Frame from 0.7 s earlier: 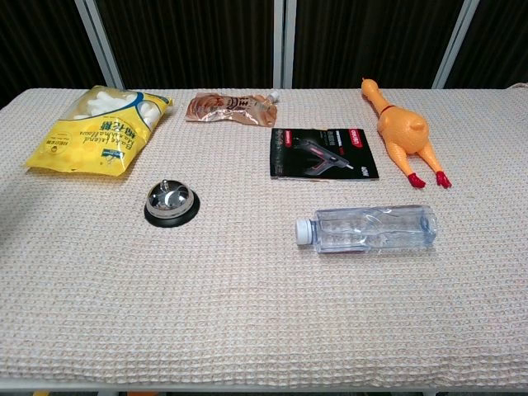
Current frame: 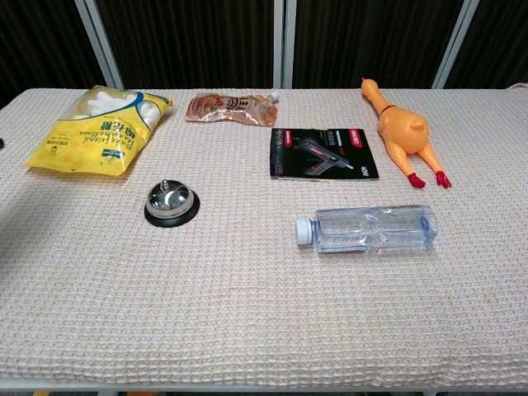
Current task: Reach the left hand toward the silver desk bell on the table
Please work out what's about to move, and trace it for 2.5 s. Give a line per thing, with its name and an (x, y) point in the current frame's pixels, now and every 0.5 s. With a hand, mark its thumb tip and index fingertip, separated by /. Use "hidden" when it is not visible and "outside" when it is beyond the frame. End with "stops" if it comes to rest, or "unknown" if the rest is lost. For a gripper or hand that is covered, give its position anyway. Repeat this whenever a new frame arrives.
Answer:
left robot hand: outside (136, 196)/(137, 111) (203, 208)/(200, 138) (228, 211)/(218, 152) (229, 216)/(218, 153) (229, 219)/(218, 157)

